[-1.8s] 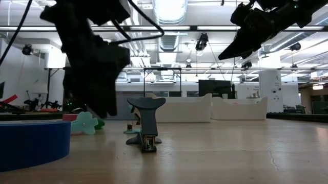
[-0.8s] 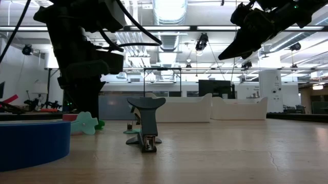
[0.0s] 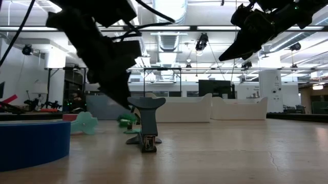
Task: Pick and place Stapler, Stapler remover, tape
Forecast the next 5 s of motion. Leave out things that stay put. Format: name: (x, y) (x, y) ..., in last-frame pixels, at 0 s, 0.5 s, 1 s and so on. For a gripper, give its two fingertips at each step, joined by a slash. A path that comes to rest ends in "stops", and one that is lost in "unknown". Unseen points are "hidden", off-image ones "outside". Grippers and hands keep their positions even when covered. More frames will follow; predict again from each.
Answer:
robot's left gripper: (130, 104)/(133, 105) (141, 104)/(142, 104) (130, 109)/(139, 109) (122, 120)/(131, 120) (123, 121)/(131, 120) (129, 118)/(131, 118) (158, 93)/(161, 92) (160, 93)/(163, 91) (158, 95)/(163, 92) (154, 86)/(160, 81) (90, 92)/(92, 91)

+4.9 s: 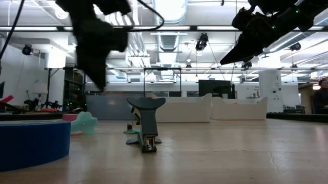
red tape roll: (73, 121) (73, 121) (108, 88) (142, 55) (172, 13) (173, 2) (173, 4) (172, 4) (186, 21) (203, 41) (219, 62)
robot's left gripper: (101, 89)/(104, 85) (75, 110)/(77, 113) (88, 117)/(89, 118) (128, 94)/(129, 93) (172, 3)/outside outside outside outside outside (172, 5)/outside (172, 11)/outside
robot's right gripper: (221, 64)/(221, 64) (221, 63)/(221, 63) (220, 63)/(220, 63) (219, 60)/(219, 60) (213, 29)/(213, 29) (203, 13)/(199, 23) (182, 12)/(178, 24) (175, 5)/(172, 18) (168, 13)/(168, 15) (187, 27)/(187, 28) (220, 63)/(222, 63)

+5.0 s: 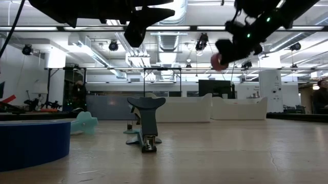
red tape roll: (219, 62) (228, 95) (230, 98) hidden hidden hidden hidden hidden hidden hidden hidden
blue tape roll: (23, 145) (23, 145) (23, 145) (23, 145) (23, 145) (23, 145) (33, 143) (79, 123) (146, 49) (169, 26) (169, 27)
robot's left gripper: (172, 11)/outside (171, 14)/(171, 2) (170, 20)/(171, 9) (163, 34)/(163, 22) (64, 82)/(56, 66) (58, 93)/(45, 79) (64, 130)/(55, 125) (93, 110)/(92, 109) (141, 42)/(143, 42) (160, 24)/(162, 22) (162, 27)/(165, 25)
robot's right gripper: (220, 63)/(222, 63) (230, 96)/(232, 95) (228, 98)/(233, 97) (221, 89)/(228, 88) (211, 79)/(216, 79) (210, 78)/(216, 79) (210, 78)/(216, 79) (209, 77)/(213, 79) (207, 53)/(202, 61) (196, 32)/(186, 41) (180, 22)/(171, 32)

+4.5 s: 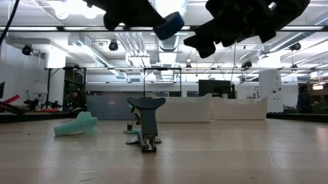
blue tape roll: (169, 26) (169, 27) (186, 45) (207, 66) (228, 87) (232, 97) (233, 104) (233, 106) stops
robot's left gripper: (160, 24)/(162, 22) (162, 27)/(165, 25) (162, 27)/(165, 25) (160, 28)/(167, 24) (159, 31)/(166, 26) (158, 34)/(164, 29) (156, 40)/(162, 35) (153, 50)/(159, 45) (157, 54)/(159, 43) (154, 84)/(157, 73) (157, 77)/(159, 60)
robot's right gripper: (196, 32)/(186, 41) (180, 22)/(171, 32) (171, 25)/(169, 27) (192, 75)/(192, 75) (223, 90)/(225, 90) (229, 103)/(232, 102) (227, 102)/(235, 100) (219, 91)/(227, 89) (206, 83)/(206, 83) (226, 60)/(226, 60) (248, 70)/(248, 70)

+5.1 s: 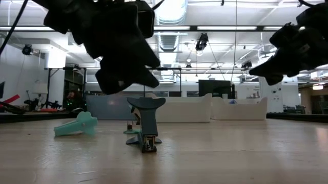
dark gray stapler: (147, 124) (140, 126) (134, 127) (131, 128) (140, 125) (150, 79) (140, 56) (126, 64) (117, 82) (110, 97) (114, 99)
teal staple remover: (134, 121) (139, 120) (144, 120) (148, 120) stops
robot's left gripper: (154, 80)/(156, 62) (158, 94)/(159, 75) (168, 102)/(167, 81) (142, 121)/(139, 108) (145, 112)/(143, 104) (158, 57)/(156, 49) (144, 47)/(145, 45) (131, 61)/(133, 62) (120, 85)/(122, 85) (116, 94)/(117, 94) (113, 93)/(120, 93)
robot's right gripper: (250, 73)/(250, 73) (254, 84)/(254, 84) stops

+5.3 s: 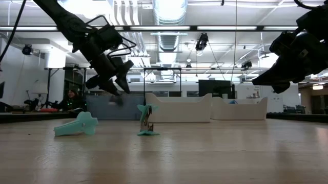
teal staple remover: (148, 120) (148, 120) (148, 120) (148, 120) (148, 120) (148, 120) (148, 120) (149, 118) (149, 109) (139, 87) (126, 74)
robot's left gripper: (120, 93)/(128, 90) (111, 92)/(118, 92) (137, 72)/(139, 67) (135, 64)/(131, 66) (149, 93)/(144, 102) (148, 97)/(141, 107) (144, 101)/(140, 108) (142, 105)/(142, 106) (143, 97)/(143, 97) (131, 75)/(131, 75) (124, 65)/(124, 65)

